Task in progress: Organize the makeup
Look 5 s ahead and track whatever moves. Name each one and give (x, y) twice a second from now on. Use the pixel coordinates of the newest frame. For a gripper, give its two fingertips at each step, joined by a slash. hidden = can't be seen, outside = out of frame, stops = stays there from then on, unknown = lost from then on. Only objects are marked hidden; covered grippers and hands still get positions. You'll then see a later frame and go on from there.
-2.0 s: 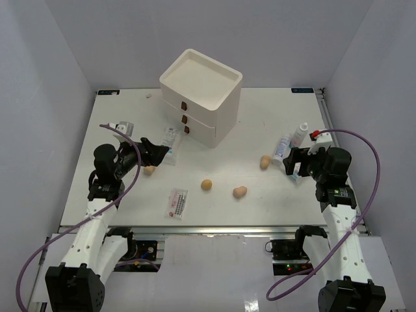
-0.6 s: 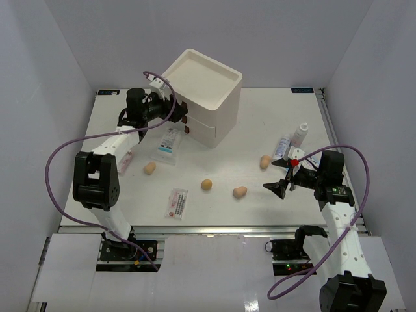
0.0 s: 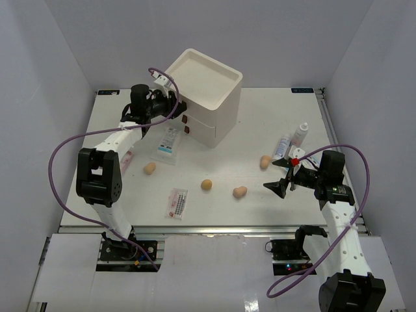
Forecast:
white drawer with brown tab: (188, 107) (184, 111) (177, 116) stops
beige gourd-shaped makeup sponge: (240, 192) (240, 192) (240, 192) (240, 192) (240, 192) (240, 192) (240, 192) (240, 192) (229, 171) (205, 128) (180, 113)
robot's left gripper: (183, 106)/(186, 107) (178, 111)/(178, 112) (164, 127)/(166, 127) (152, 122)/(169, 124) (146, 138)/(164, 142) (154, 155)/(170, 160) (154, 154)/(170, 159) (154, 154)/(170, 159) (154, 154)/(170, 160) (156, 155)/(171, 160) (159, 157)/(174, 162)
robot's right gripper: (263, 183)/(273, 163) (264, 182)/(274, 162) (264, 182)/(274, 162) (264, 184)/(273, 164) (257, 188)/(263, 167) (250, 184)/(254, 164) (245, 197)/(242, 178) (242, 195)/(240, 187) (239, 183)/(239, 181) (205, 127)/(205, 124) (189, 122)/(193, 113)

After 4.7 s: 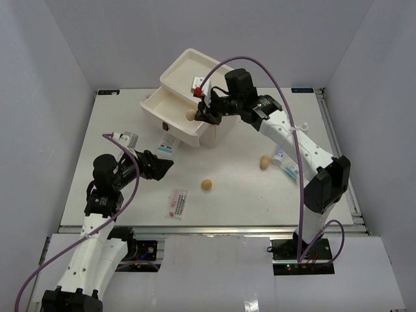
beige gourd-shaped makeup sponge: (192, 114) (170, 113) (160, 112) (160, 112) (160, 112) (160, 112) hidden hidden hidden (160, 112) (160, 112)
orange egg-shaped makeup sponge: (206, 185) (206, 185) (206, 185) hidden hidden (214, 158) (195, 124) (185, 114) (202, 113) (202, 116) (193, 124)
robot's left gripper: (157, 156)/(172, 161) (161, 158)/(175, 163) (191, 176)/(201, 183) (194, 186)/(210, 191) (206, 179)/(213, 181) (210, 177)/(212, 177) (188, 108)/(191, 108) (181, 108)/(187, 107) (168, 107)/(182, 106) (146, 162)/(157, 155) (142, 176)/(150, 167)
robot's right gripper: (194, 118)/(195, 116) (187, 122)/(195, 107) (244, 139)/(248, 121) (267, 171)/(273, 157) (268, 171)/(275, 157) stops

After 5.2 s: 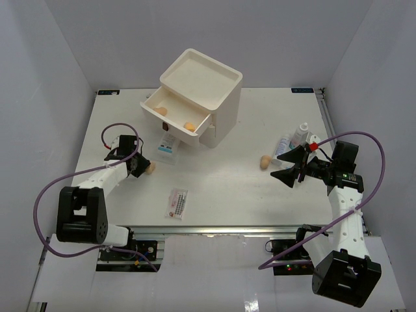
beige gourd-shaped makeup sponge: (150, 168) (150, 166) (160, 135) (175, 108) (175, 116) (172, 118) stops
beige gourd-shaped makeup sponge: (265, 162) (265, 162) (265, 162) (265, 162) (265, 162) hidden (265, 162) (265, 162) (265, 162) (231, 125) (191, 114)
robot's left gripper: (143, 170)/(147, 166) (146, 166)/(146, 165) (153, 138)/(153, 138) (170, 107)/(171, 106) (168, 110)/(176, 105) (152, 118)/(163, 117) (145, 150)/(157, 151) (143, 151)/(156, 151) (143, 151)/(156, 151) (146, 151)/(158, 151) (153, 153)/(165, 154)
robot's right gripper: (271, 172)/(277, 156) (271, 171)/(278, 156) (271, 172)/(278, 156) (272, 171)/(279, 156) (271, 172)/(278, 157) (263, 174)/(272, 162) (260, 161)/(274, 155) (260, 161)/(273, 157) (263, 161)/(266, 159) (240, 127)/(241, 126) (185, 110)/(186, 106)

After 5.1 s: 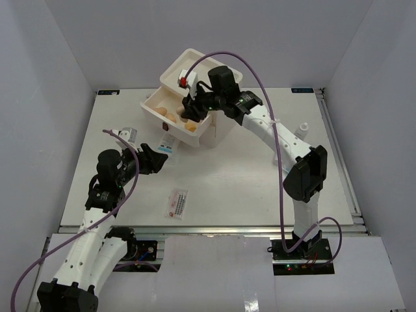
white drawer organizer: (202, 98) (202, 98) (202, 98) (202, 98) (206, 97) (210, 95) (215, 94) (215, 94) (214, 93) (211, 96) (206, 100)
white drawer with brown tab: (177, 116) (177, 116) (177, 116) (177, 116) (182, 113) (186, 109) (189, 106) (189, 105) (188, 104) (189, 107) (191, 111)
white drawer with brown tab: (188, 121) (188, 121) (188, 121) (188, 121) (191, 120) (194, 119) (197, 117) (197, 117) (196, 116) (196, 119) (195, 123)
beige gourd-shaped makeup sponge: (160, 112) (160, 112) (160, 112) (160, 112) (165, 108) (170, 104) (173, 98) (175, 98) (174, 95) (174, 98) (176, 101)
orange egg-shaped makeup sponge: (190, 127) (187, 125) (187, 126) (187, 127) (191, 123) (196, 119) (198, 115) (199, 115) (198, 113) (202, 114) (206, 116)
beige gourd-shaped makeup sponge: (170, 118) (170, 118) (170, 118) (170, 118) (175, 114) (180, 110) (183, 107) (184, 105) (182, 104) (184, 106) (187, 108)
beige gourd-shaped makeup sponge: (183, 114) (188, 117) (188, 117) (188, 117) (193, 113) (197, 109) (200, 106) (201, 105) (200, 103) (200, 106) (201, 110)
robot's left gripper: (155, 154)/(167, 155) (162, 152)/(172, 150) (163, 141)/(172, 139) (162, 138)/(171, 135) (163, 130)/(172, 127) (169, 125)/(177, 123) (171, 120)/(179, 117) (172, 117)/(181, 115) (172, 112)/(181, 112) (177, 118)/(185, 119) (179, 112)/(187, 115)
robot's right gripper: (182, 115)/(185, 107) (185, 111)/(193, 95) (191, 108)/(200, 93) (194, 107)/(200, 97) (195, 105)/(197, 100) (199, 101)/(202, 97) (203, 99)/(206, 95) (200, 101)/(206, 93) (196, 91)/(199, 88) (196, 96)/(198, 93) (193, 106)/(194, 103)

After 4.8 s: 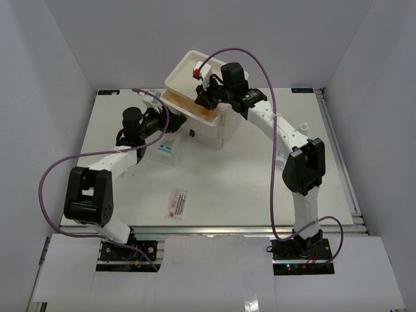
white drawer with brown tab: (195, 123) (194, 124) (194, 124) (194, 124) (194, 124) (194, 124) (189, 130) stops
robot's left gripper: (178, 115)/(186, 118) (182, 109)/(190, 111) (180, 108)/(190, 110) (176, 124)/(190, 128) (184, 124)/(198, 127) (191, 124)/(194, 124) (181, 138)/(181, 138) (166, 148)/(182, 148) (160, 137)/(178, 143) (155, 155)/(173, 162) (154, 155)/(173, 162)
robot's right gripper: (195, 103)/(196, 99) (193, 106)/(195, 102) (192, 111)/(199, 99) (246, 133)/(254, 116) (260, 158)/(267, 142) (262, 157)/(268, 142) (264, 157)/(271, 142) (265, 157)/(273, 142) (268, 155)/(279, 143) (274, 152)/(292, 150) (271, 152)/(289, 152)

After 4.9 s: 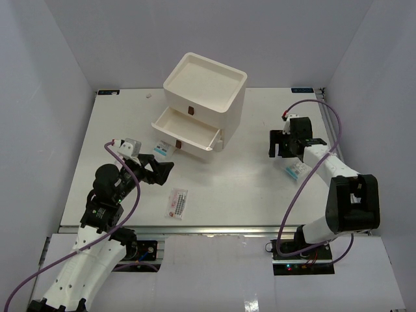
white bottle with blue label: (281, 149) (281, 149) (277, 144) (227, 132) (189, 129) (191, 134) (191, 138) stops
white bottle with pink and teal label: hidden hidden hidden hidden (299, 136) (299, 136) (299, 136) (299, 136) (299, 136) (299, 137) (288, 142)
robot's left gripper: (154, 155)/(173, 162) (154, 155)/(172, 162) (153, 155)/(172, 161) (153, 155)/(172, 161) (151, 154)/(170, 161) (151, 154)/(170, 161) (153, 155)/(172, 162) (154, 155)/(172, 163) (154, 155)/(172, 163) (155, 155)/(173, 164) (168, 159)/(183, 170)
robot's right gripper: (270, 153)/(289, 153) (276, 155)/(292, 155) (272, 156)/(282, 155) (236, 142)/(242, 132) (190, 136)/(193, 125) (191, 137)/(197, 120) (277, 138)/(290, 125) (294, 145)/(313, 140) (291, 129)/(307, 126) (290, 134)/(304, 132) (292, 135)/(302, 133)

